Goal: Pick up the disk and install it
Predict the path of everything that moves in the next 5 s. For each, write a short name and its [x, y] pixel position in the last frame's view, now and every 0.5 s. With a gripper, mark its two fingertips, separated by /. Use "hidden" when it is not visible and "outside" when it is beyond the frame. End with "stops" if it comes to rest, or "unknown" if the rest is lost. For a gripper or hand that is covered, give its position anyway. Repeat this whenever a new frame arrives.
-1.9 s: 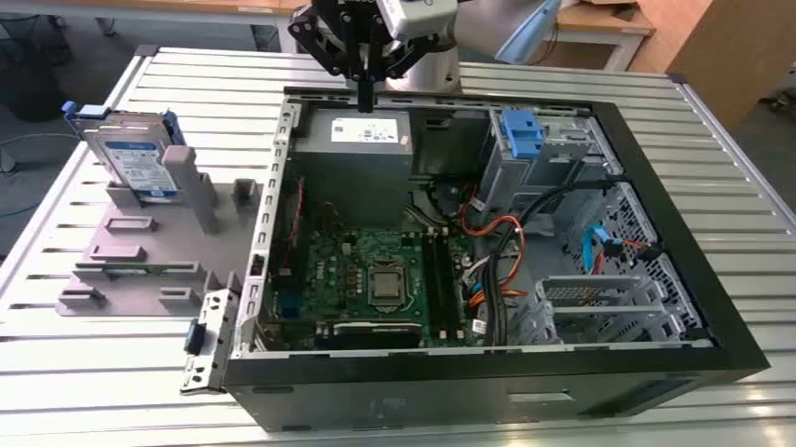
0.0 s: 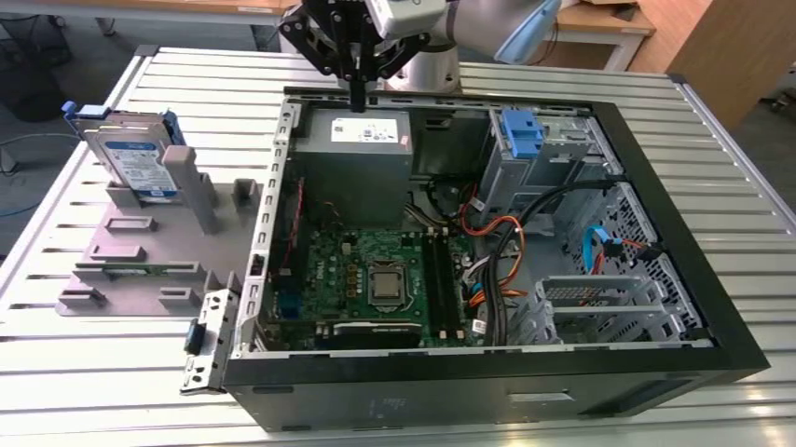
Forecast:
black robot gripper: [354, 109]/[362, 109] [351, 109]/[359, 109] [348, 109]/[356, 109] [345, 109]/[353, 109] [342, 109]/[349, 109] [340, 109]/[347, 109] [338, 109]/[345, 109] [335, 109]/[342, 109] stops

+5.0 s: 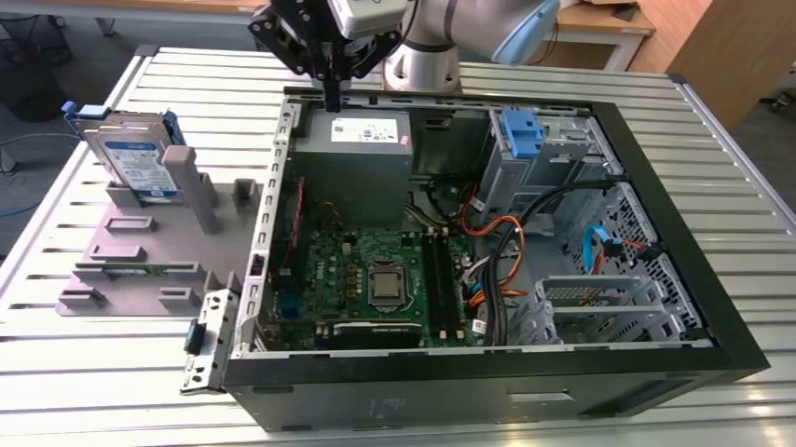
black robot gripper: [330, 109]/[337, 109] [324, 109]/[332, 109] [319, 109]/[327, 109] [314, 109]/[322, 109] [308, 109]/[316, 109] [302, 109]/[310, 109] [297, 109]/[305, 109] [292, 109]/[300, 109] [286, 109]/[295, 109] [277, 109]/[285, 109] [267, 109]/[275, 109]

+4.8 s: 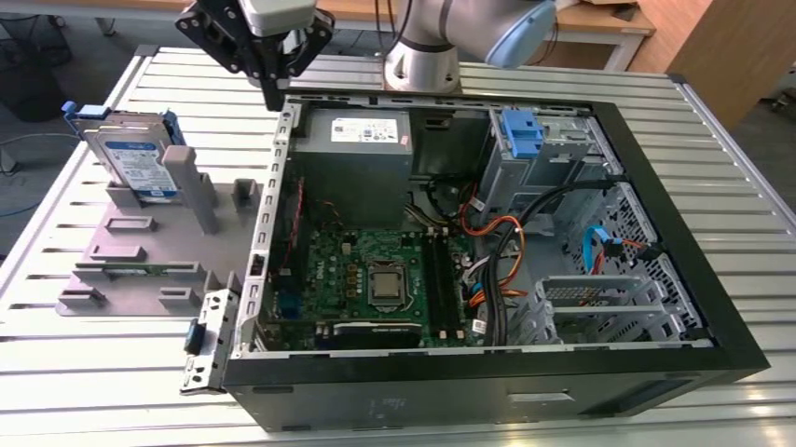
black robot gripper: [271, 109]/[279, 109] [261, 109]/[268, 109] [251, 109]/[258, 109] [240, 110]/[248, 110] [230, 110]/[238, 110] [221, 110]/[228, 110] [211, 110]/[218, 110] [201, 110]/[209, 110] [195, 109]/[203, 109] stops

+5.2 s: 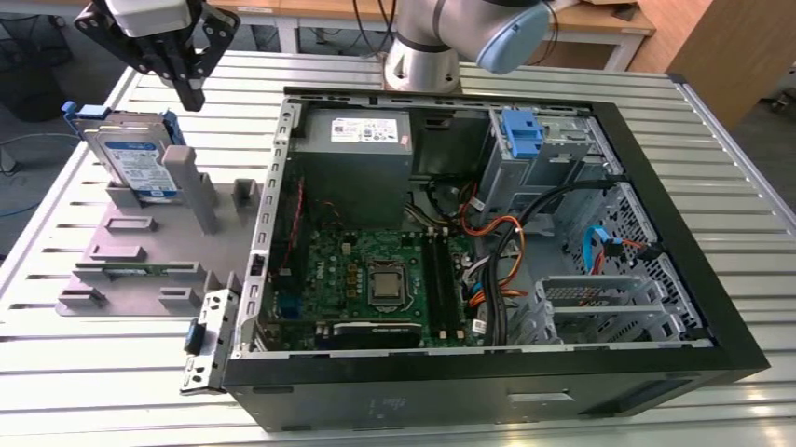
black robot gripper: [189, 109]/[198, 109] [184, 110]/[193, 110] [179, 110]/[188, 110] [174, 110]/[183, 110] [169, 110]/[178, 110] [160, 111]/[168, 111] [150, 112]/[157, 112] [139, 112]/[146, 112] [127, 112]/[135, 112] [116, 113]/[124, 113] [106, 113]/[115, 113]

